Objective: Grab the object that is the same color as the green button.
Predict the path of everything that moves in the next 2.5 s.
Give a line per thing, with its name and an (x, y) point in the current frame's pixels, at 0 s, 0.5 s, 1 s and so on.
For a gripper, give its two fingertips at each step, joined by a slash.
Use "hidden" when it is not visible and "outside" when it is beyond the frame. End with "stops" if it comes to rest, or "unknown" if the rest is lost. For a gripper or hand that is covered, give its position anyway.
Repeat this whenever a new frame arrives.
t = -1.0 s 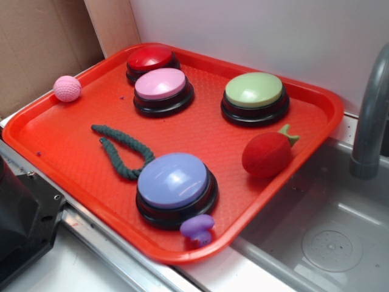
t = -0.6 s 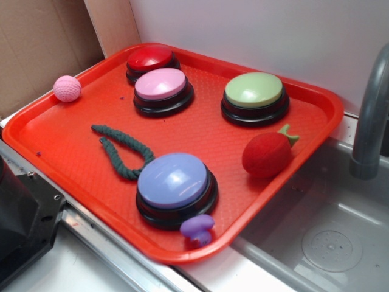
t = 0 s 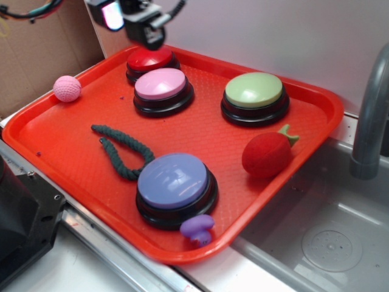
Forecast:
dark green rope: (124, 151) (124, 152) (125, 154) (126, 156) (112, 154) (70, 105)
robot's right gripper: (107, 27)/(140, 39) (78, 87)/(121, 91) (79, 134)/(123, 134) (104, 147)/(129, 145) (106, 134)/(119, 133) (58, 50)/(66, 48)

